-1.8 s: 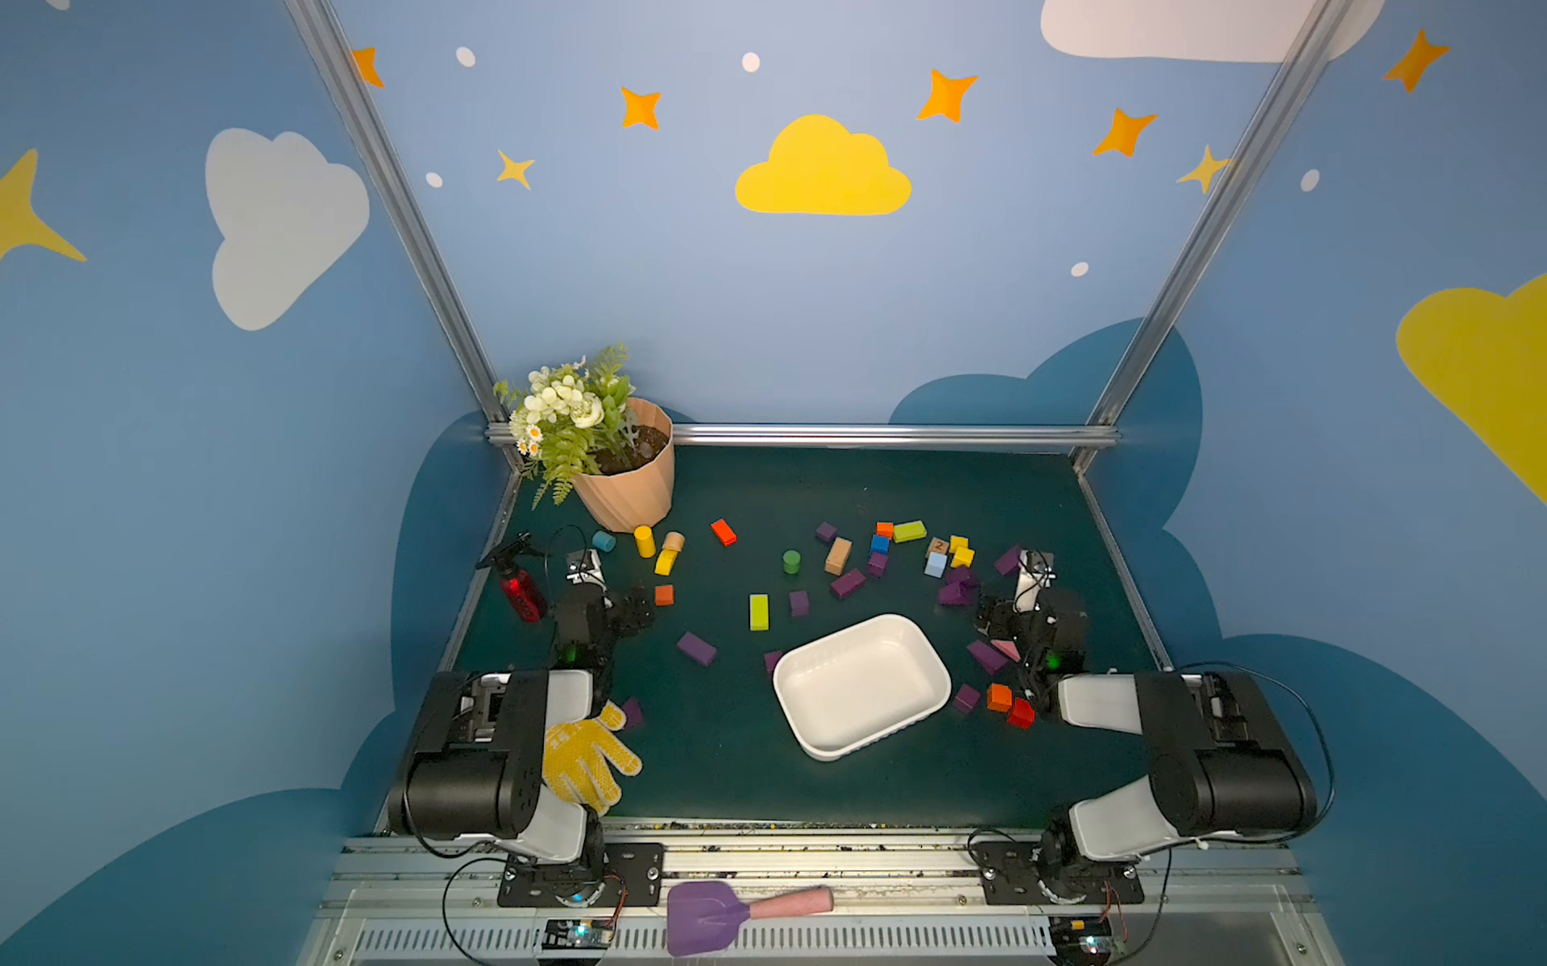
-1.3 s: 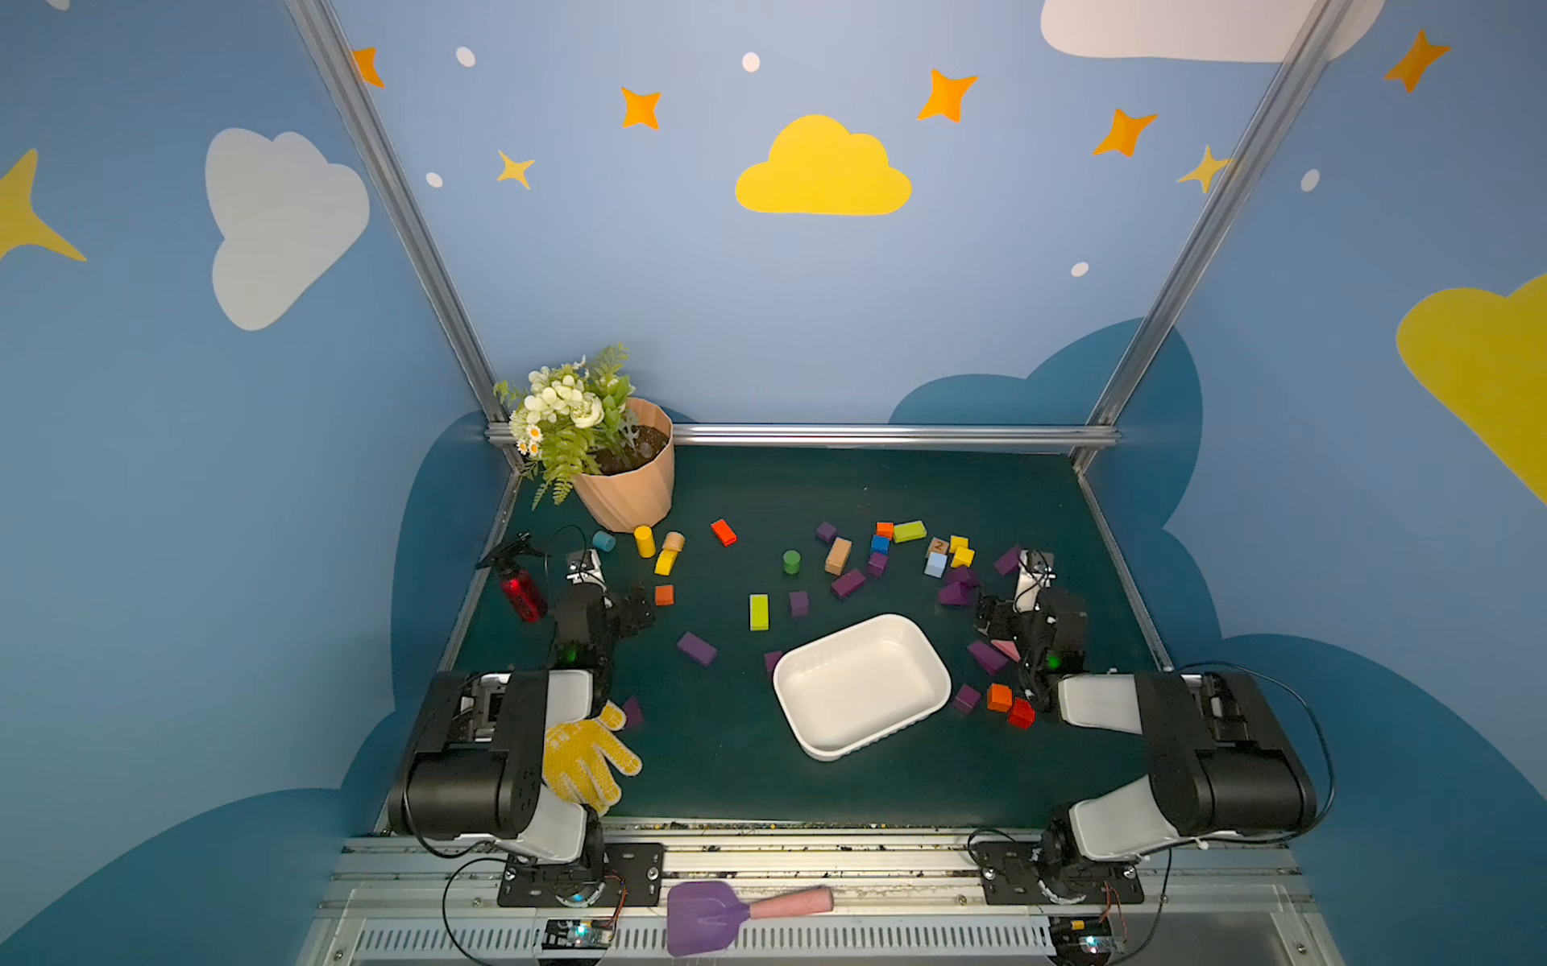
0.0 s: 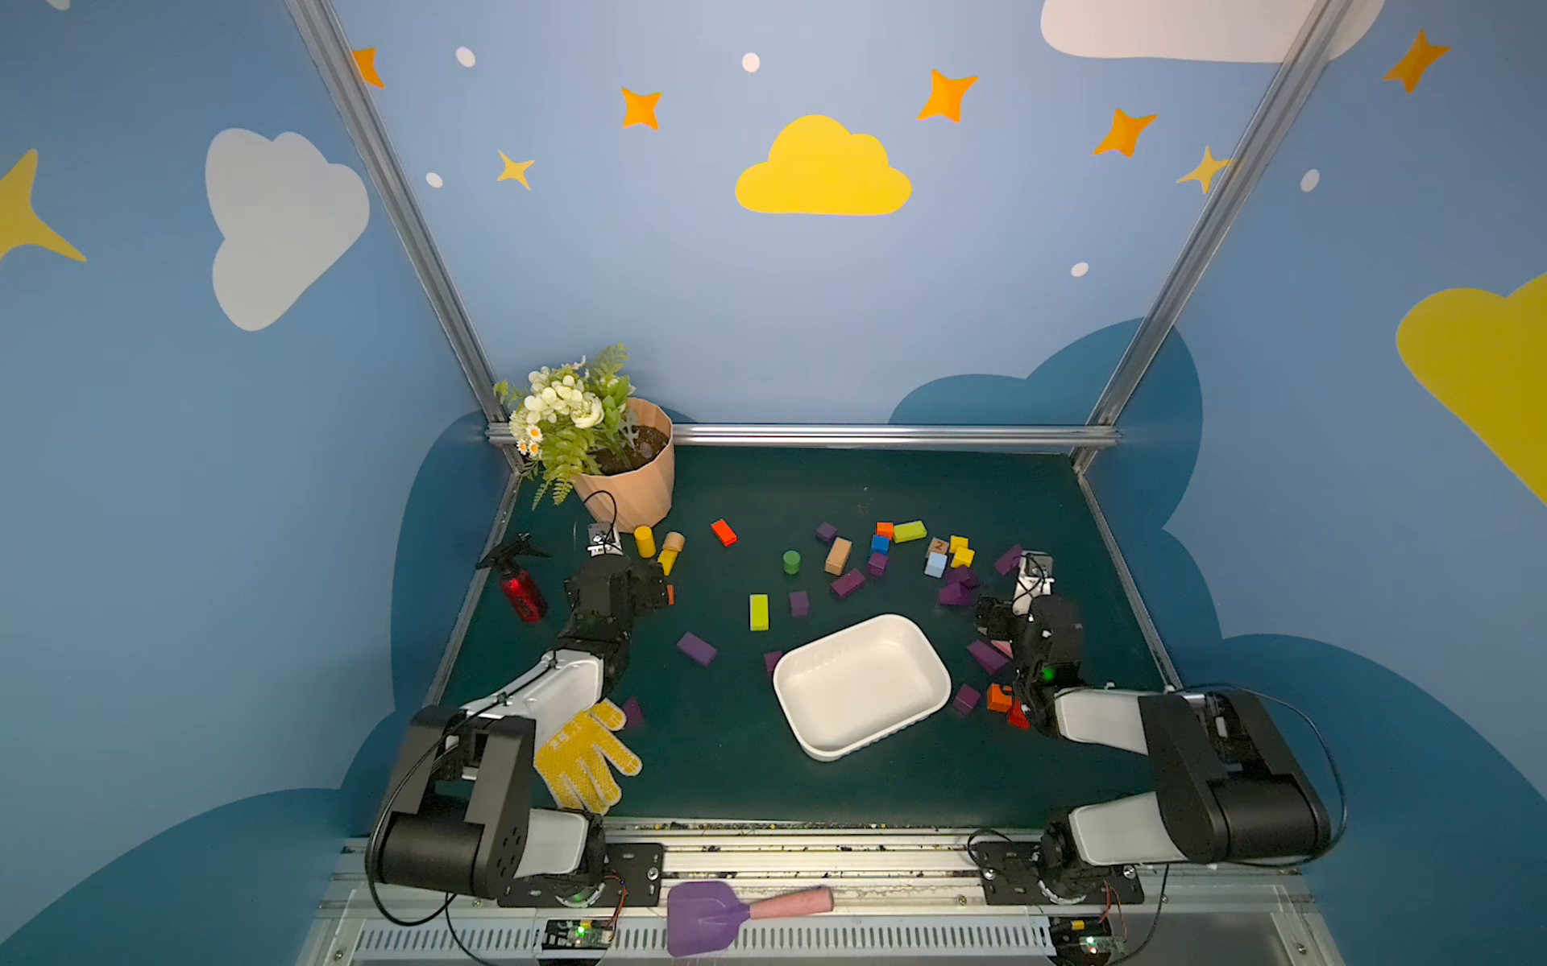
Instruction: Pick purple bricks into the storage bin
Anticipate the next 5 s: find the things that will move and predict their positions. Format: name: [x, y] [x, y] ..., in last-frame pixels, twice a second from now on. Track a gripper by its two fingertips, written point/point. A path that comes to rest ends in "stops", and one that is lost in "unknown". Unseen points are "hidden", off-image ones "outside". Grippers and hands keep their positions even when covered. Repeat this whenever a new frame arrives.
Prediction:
left gripper: [667, 577]/[662, 606] [699, 588]/[692, 623] [730, 599]/[722, 640] [757, 619]/[743, 662] [778, 651]/[753, 693] [787, 664]/[758, 705] [790, 663]/[760, 704] [793, 662]/[761, 703] [795, 662]/[761, 703] [791, 658]/[761, 698] [785, 654]/[759, 693]
right gripper: [979, 604]/[979, 633] [988, 583]/[985, 616] [998, 563]/[990, 599] [1000, 553]/[1003, 590] [992, 558]/[1027, 591] [989, 557]/[1035, 587] [990, 553]/[1031, 580] [991, 548]/[1027, 572] [995, 552]/[1021, 568] [990, 548]/[1014, 563] [982, 541]/[1006, 558]

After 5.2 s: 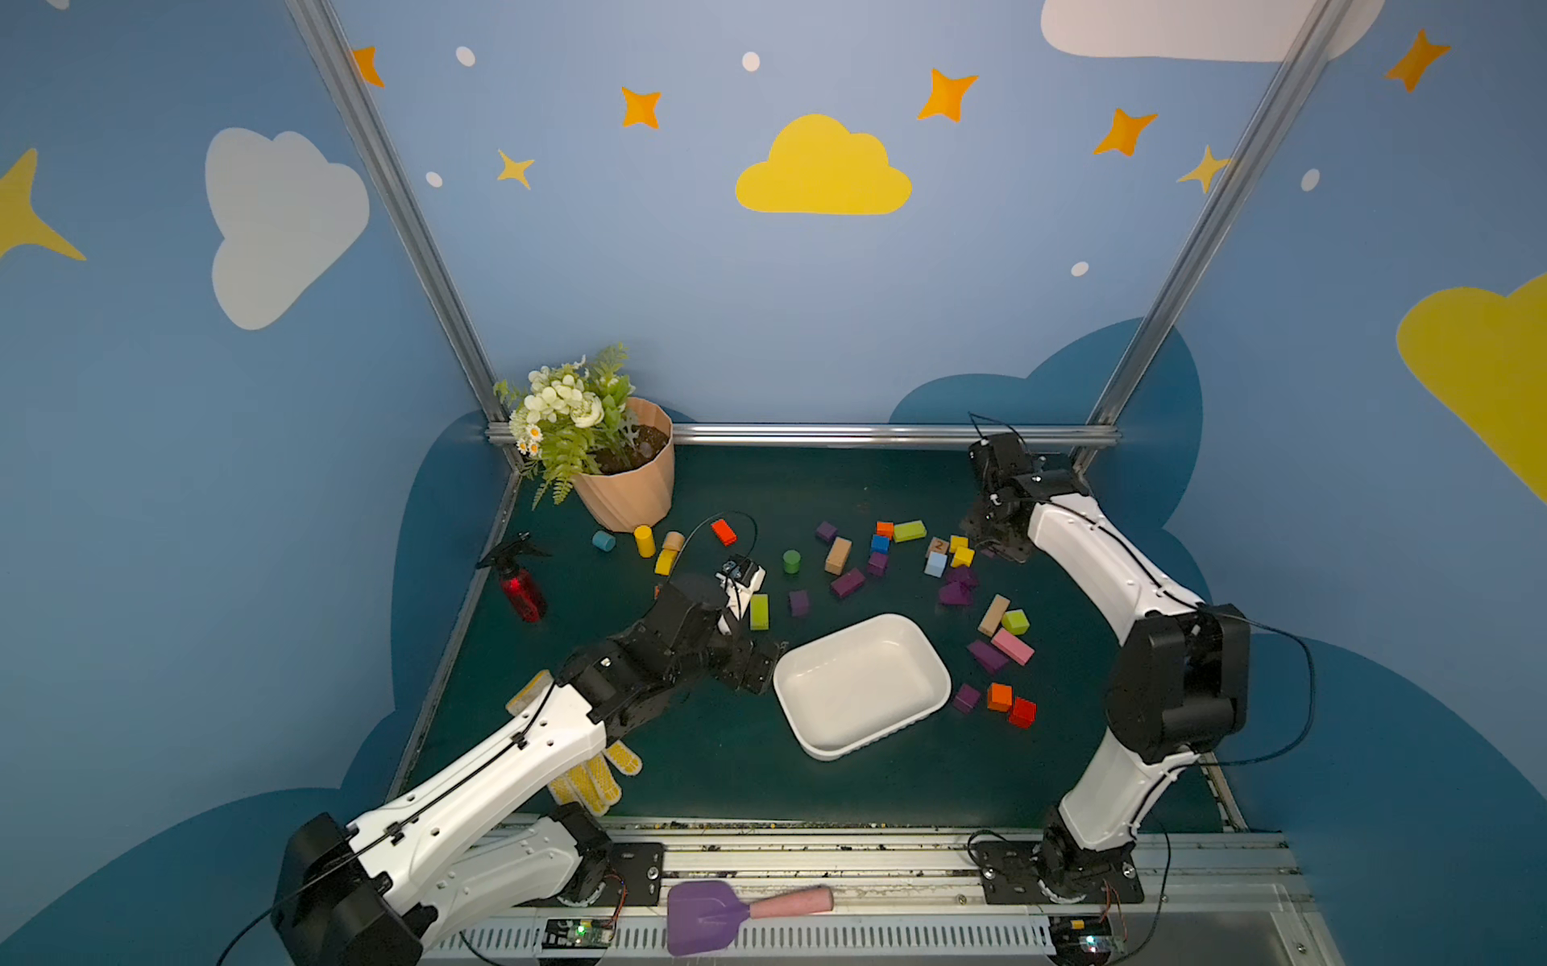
purple wedge brick: [989, 546] hidden [887, 633] [889, 647] [890, 662] [892, 676] hidden hidden hidden hidden hidden
left gripper: [783, 652]/[759, 691] [778, 633]/[761, 674] [766, 611]/[759, 654] [760, 620]/[741, 658] [753, 629]/[723, 661] [747, 638]/[706, 664] [735, 638]/[696, 663] [723, 638]/[686, 662] [719, 646]/[688, 664] [713, 650]/[687, 666] [707, 653]/[683, 666]
right gripper: [979, 539]/[1003, 555] [916, 584]/[935, 604] [885, 621]/[892, 645] [880, 630]/[892, 658] [875, 640]/[892, 672] [870, 650]/[892, 686] [852, 674]/[881, 711] [834, 698]/[870, 737] [832, 698]/[870, 737] [832, 695]/[870, 735] [838, 685]/[875, 729]

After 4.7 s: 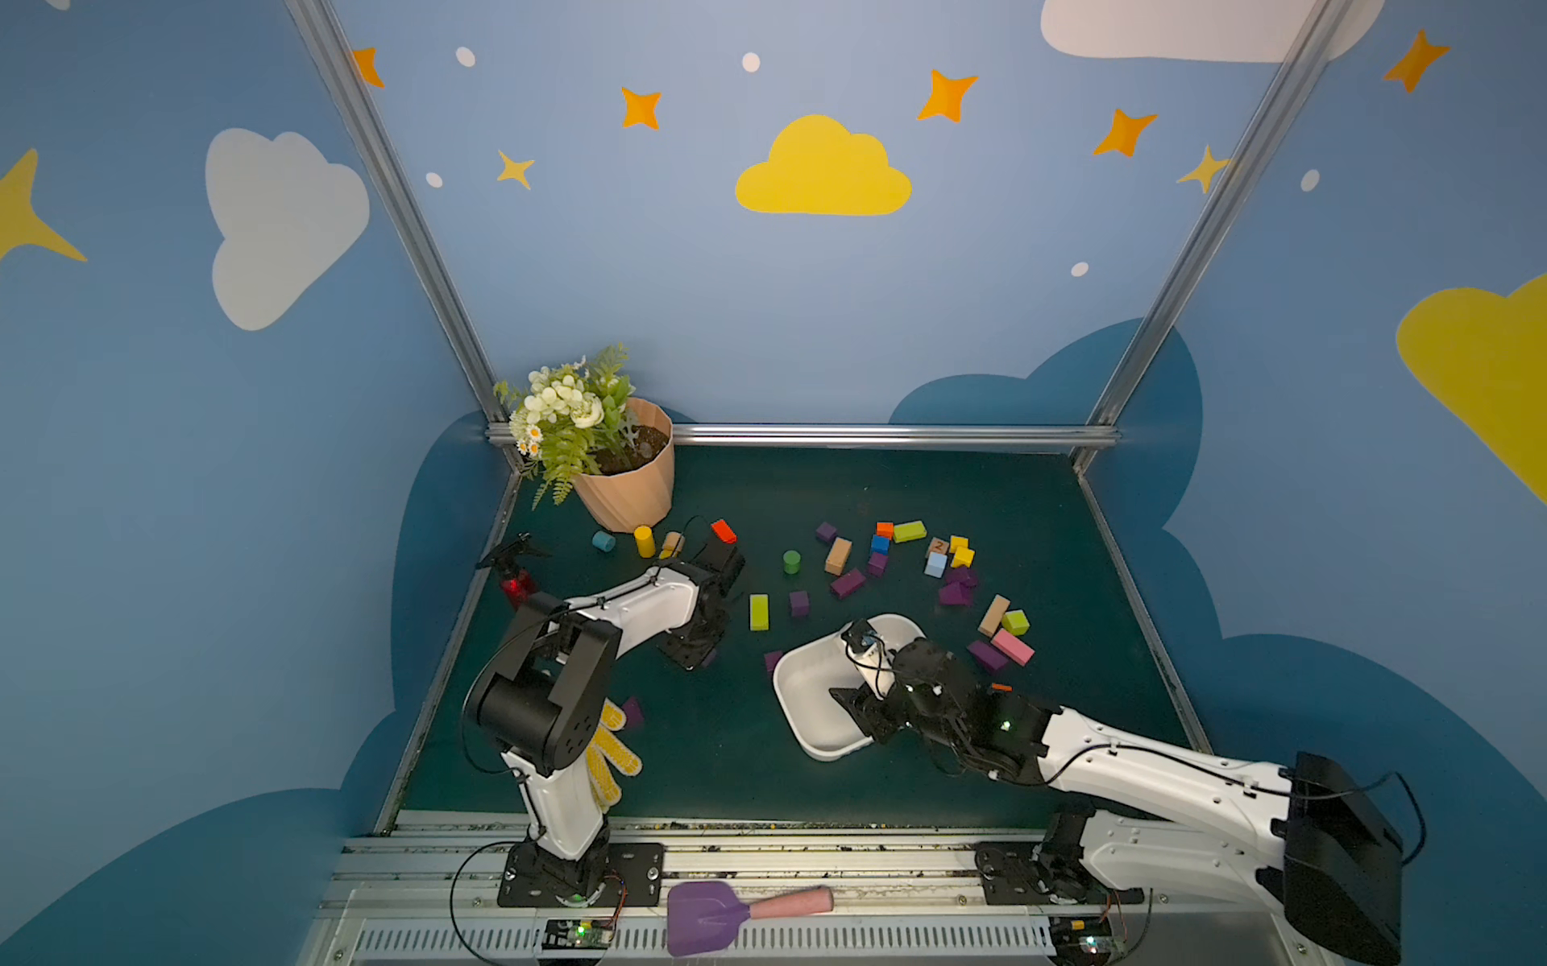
left gripper: [711, 652]/[686, 667] [704, 652]/[680, 664] [726, 645]/[702, 657] [783, 651]/[759, 663] [843, 679]/[819, 686] [870, 700]/[840, 702] [877, 712]/[839, 708] [859, 674]/[834, 687] [841, 635]/[829, 667] [750, 647]/[718, 673] [697, 671]/[656, 704]
right gripper: [832, 693]/[870, 734] [846, 680]/[878, 723] [866, 653]/[888, 697] [907, 627]/[917, 668] [951, 610]/[952, 648] [970, 605]/[967, 644] [974, 606]/[972, 647] [972, 605]/[969, 646] [969, 604]/[967, 645] [937, 616]/[939, 655] [903, 626]/[912, 665]

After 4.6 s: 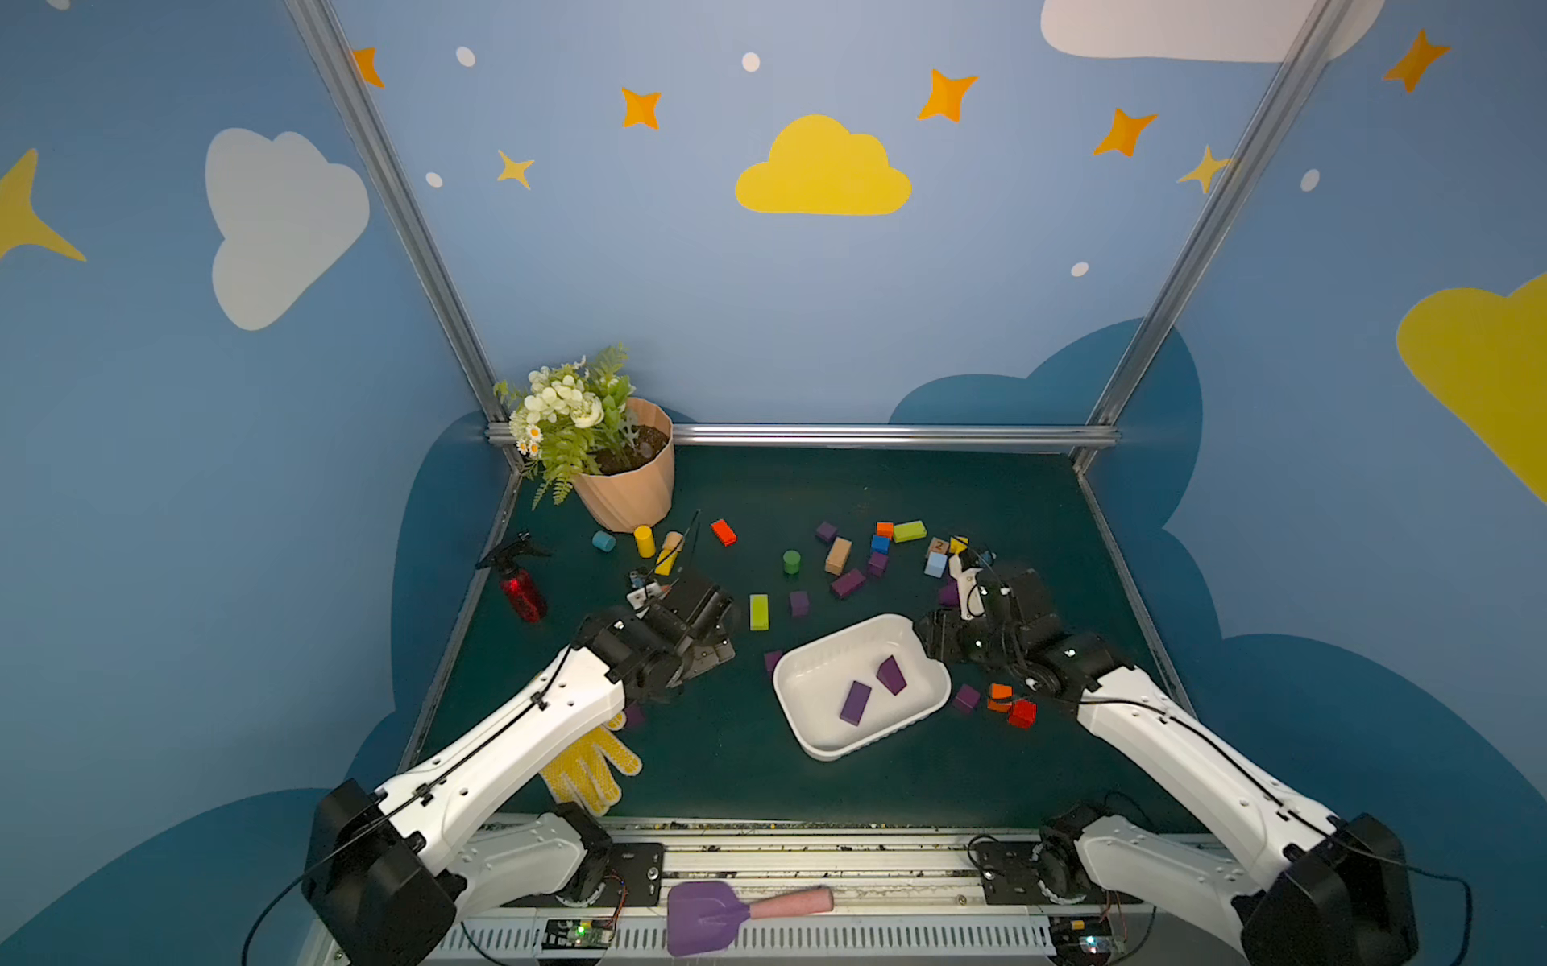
dark purple brick: [631, 715] hidden hidden hidden hidden [653, 688] [653, 688] [653, 688] [656, 688] stops
left gripper: [732, 650]/[696, 674] [688, 676]/[646, 712] [670, 693]/[624, 732] [667, 700]/[628, 727] [686, 679]/[641, 707] [701, 660]/[650, 687] [695, 664]/[647, 684] [690, 672]/[644, 687] stops
right gripper: [931, 618]/[933, 657] [896, 628]/[907, 667] [882, 628]/[897, 669] [877, 628]/[892, 669] [875, 629]/[889, 669] [872, 630]/[887, 669] [867, 632]/[886, 672] [855, 636]/[877, 677] [843, 640]/[870, 680] stops

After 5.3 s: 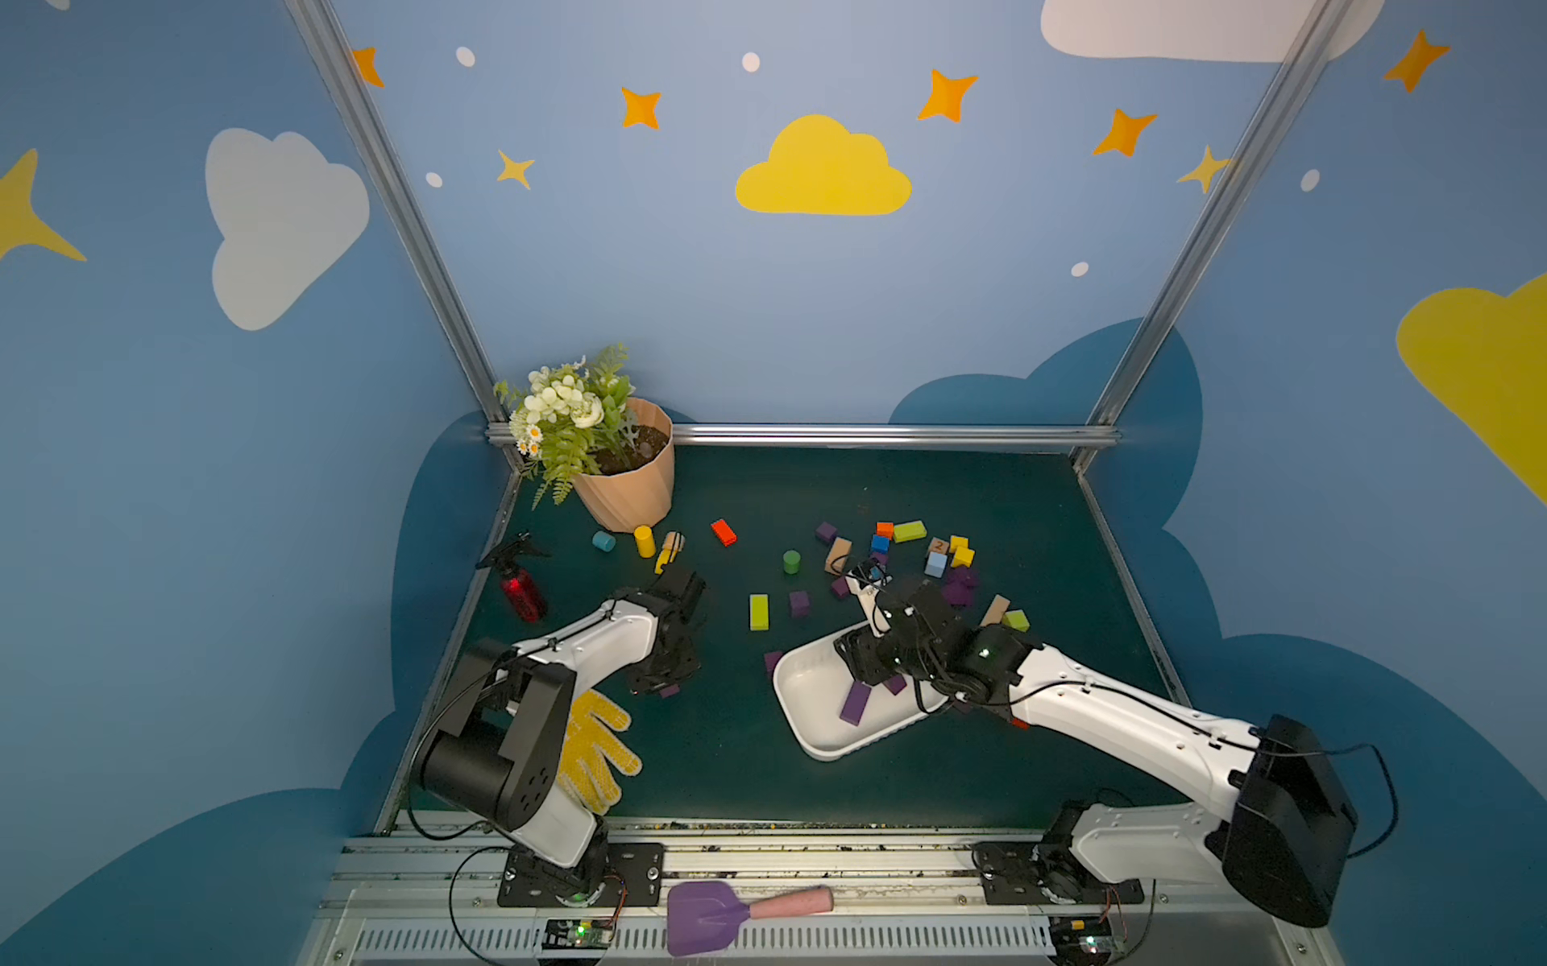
dark purple brick: [667, 683] hidden hidden hidden hidden hidden hidden hidden hidden hidden [778, 700]
left gripper: [682, 679]/[655, 688] [697, 680]/[670, 687] [718, 681]/[691, 686] [728, 674]/[701, 679] [745, 662]/[718, 671] [790, 671]/[764, 681] [831, 689]/[804, 696] [846, 703]/[818, 705] [849, 713]/[816, 710] [844, 713]/[801, 709] [825, 709]/[778, 708]
right gripper: [836, 642]/[863, 681] [837, 641]/[857, 680] [839, 642]/[856, 681] [841, 640]/[856, 679] [858, 638]/[870, 679] [890, 635]/[899, 676] [907, 630]/[913, 669] [933, 625]/[936, 663] [962, 621]/[961, 660] [964, 626]/[962, 665] [944, 634]/[944, 672]

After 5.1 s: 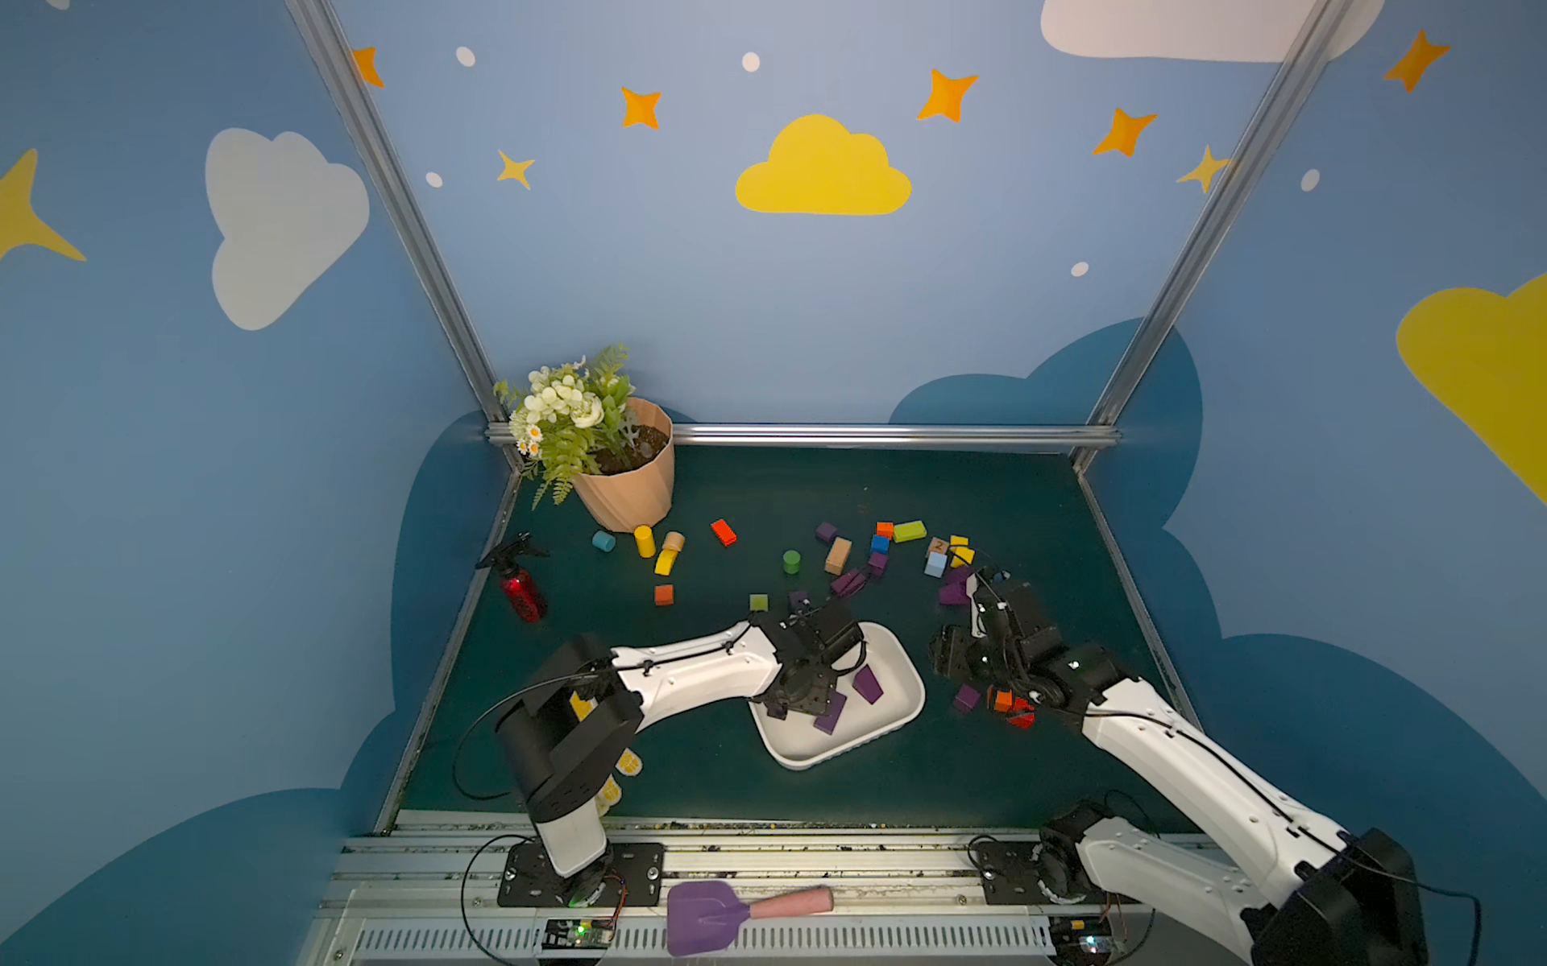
left gripper: [822, 708]/[773, 708] [853, 652]/[834, 691] [840, 614]/[819, 658] [831, 606]/[808, 647] [818, 586]/[798, 627] [821, 587]/[799, 628] [834, 604]/[808, 644] [851, 626]/[819, 664] stops
right gripper: [940, 635]/[940, 674] [948, 638]/[948, 679] [952, 639]/[949, 681] [955, 649]/[959, 690] [955, 668]/[979, 707] [953, 686]/[994, 721] [947, 693]/[996, 725] stops

